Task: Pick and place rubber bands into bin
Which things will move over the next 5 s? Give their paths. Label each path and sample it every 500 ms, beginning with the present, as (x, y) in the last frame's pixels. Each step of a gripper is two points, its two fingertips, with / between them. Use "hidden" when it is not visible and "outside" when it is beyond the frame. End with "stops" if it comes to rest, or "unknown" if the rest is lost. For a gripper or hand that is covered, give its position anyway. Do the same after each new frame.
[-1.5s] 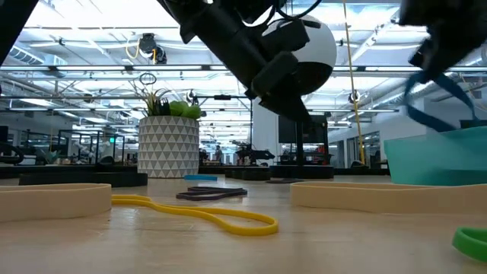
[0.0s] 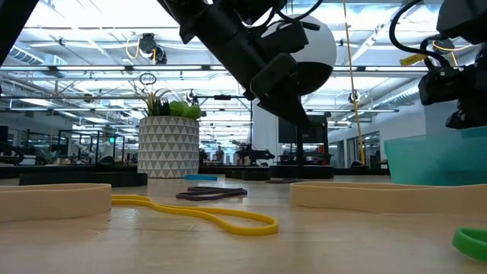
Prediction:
wide tan rubber band: (392, 198) (392, 198) (392, 198) (392, 198) (392, 198) (391, 198) (386, 197) (360, 177) (324, 142) (320, 138) (323, 137)
robot's left gripper: (303, 124)/(310, 126) (319, 106)/(324, 102) (332, 76)/(332, 60) (326, 138)/(332, 132) (320, 182)/(327, 182) (317, 193)/(323, 195) (316, 198)/(317, 198) (300, 158)/(300, 158) (322, 94)/(322, 94) (321, 93)/(321, 93) (318, 97)/(318, 97)
robot's right gripper: outside/(479, 180) (438, 147)/(429, 148) (394, 119)/(386, 121) (373, 91)/(365, 96) (373, 92)/(365, 96) (374, 93)/(366, 97) (374, 93)/(366, 97) (370, 87)/(364, 94) (354, 56)/(345, 66) (330, 86)/(325, 90) (324, 100)/(321, 101)

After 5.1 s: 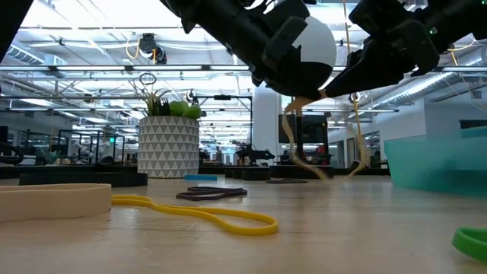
wide tan rubber band: (324, 137) (326, 137) (328, 138) (333, 134) (345, 113) (400, 89) (438, 109) hidden hidden hidden hidden
robot's left gripper: (319, 96)/(319, 96) (320, 95)/(320, 95) (320, 95)/(321, 95) (316, 97)/(321, 96) (296, 108)/(301, 107) (292, 111)/(297, 110) stops
robot's right gripper: (324, 100)/(321, 101) (325, 102)/(323, 103) (325, 104)/(325, 104) (325, 104)/(325, 104) (337, 74)/(337, 74) (380, 21)/(380, 21) (454, 85)/(454, 85) (472, 126)/(472, 126) outside (483, 177)/(483, 178) (482, 172)/(476, 177)

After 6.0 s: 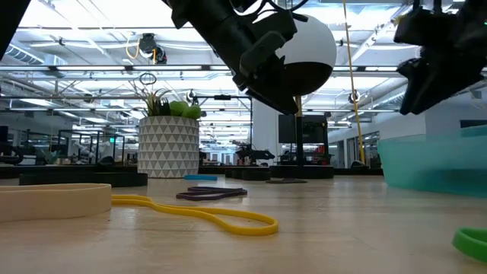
thin purple rubber band: (287, 181) (287, 181) (287, 181) (287, 181) (287, 181) (287, 181) (287, 181) (286, 180) (297, 162) (317, 136) (316, 134)
robot's left gripper: (291, 112)/(296, 111) (287, 117)/(292, 116) (292, 115)/(296, 113) (302, 109)/(313, 104) (302, 150)/(313, 150) (290, 183)/(299, 187) (290, 193)/(293, 194) (295, 190)/(295, 190) (307, 149)/(307, 149) (317, 113)/(317, 113) (320, 111)/(320, 111)
robot's right gripper: (409, 118)/(399, 119) (368, 111)/(364, 107) (367, 113)/(364, 110) (363, 109)/(360, 106) (361, 123)/(358, 119) (361, 123)/(358, 119) (361, 123)/(358, 119) (361, 123)/(358, 119) (361, 123)/(358, 119) (350, 105)/(345, 104) (328, 117)/(323, 113)

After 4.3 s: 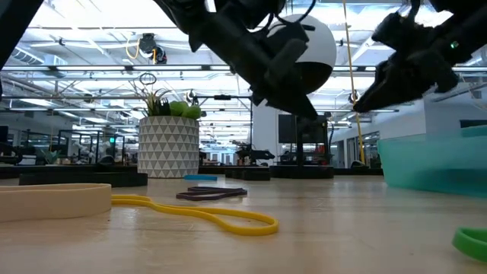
robot's left gripper: (316, 115)/(316, 115) (319, 112)/(319, 112) (321, 110)/(321, 110) (327, 104)/(327, 104) (325, 106)/(325, 105) (325, 106)/(325, 105) (310, 116)/(317, 112) (298, 114)/(306, 109) (293, 118)/(301, 114) stops
robot's right gripper: (355, 114)/(352, 112) (335, 111)/(330, 107) (321, 123)/(317, 117) (320, 124)/(318, 121) (319, 124)/(319, 123) (322, 128)/(322, 128) (322, 125)/(322, 125) (339, 65)/(339, 65) (412, 45)/(412, 45) outside outside

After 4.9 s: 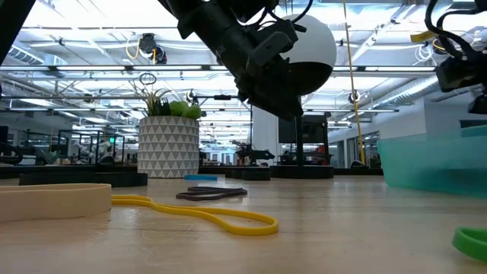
wide black rubber band: (248, 174) (248, 174) (248, 174) (248, 174) (248, 174) (248, 174) (248, 174) (248, 174) (247, 173) (266, 148) (292, 127)
robot's left gripper: (293, 118)/(301, 114) (293, 118)/(301, 114) (288, 123)/(297, 118) (258, 141)/(267, 140) (262, 140)/(269, 140) (260, 158)/(267, 162) (255, 174)/(262, 179) (258, 179)/(261, 181) (260, 174)/(261, 175) (289, 122)/(289, 122) (312, 86)/(313, 86)
robot's right gripper: outside outside (437, 112)/(430, 116) (413, 89)/(405, 95) (413, 103)/(405, 107) (411, 100)/(404, 105) (410, 97)/(402, 102) (410, 97)/(402, 102) (410, 97)/(402, 102) (394, 66)/(382, 71) (362, 66)/(354, 66)

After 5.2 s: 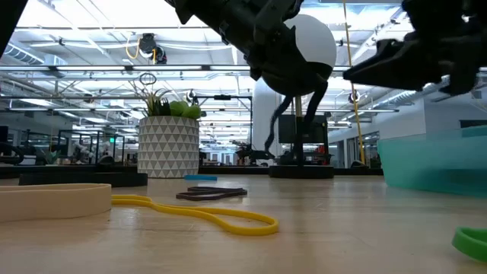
wide black rubber band: (295, 122) (294, 123) (303, 127) (314, 118) (328, 103) (342, 87) (412, 70) (468, 99) (471, 144) (466, 164) (463, 167)
robot's left gripper: (317, 82)/(317, 81) (317, 82)/(317, 81) (316, 83)/(316, 82) (313, 85)/(316, 82) (291, 108)/(298, 104) (287, 111)/(294, 108) (280, 117)/(286, 115) (280, 117)/(286, 114) (281, 116)/(286, 114) (284, 115)/(290, 111) (294, 105)/(301, 100)
robot's right gripper: (346, 85)/(341, 83) (321, 98)/(319, 96) (311, 95)/(311, 94) (312, 97)/(312, 97) (316, 86)/(316, 86) (335, 55)/(335, 55) (398, 44)/(398, 44) (456, 55)/(456, 55) (467, 140)/(467, 140) (482, 176)/(481, 176) (485, 174)/(476, 176)

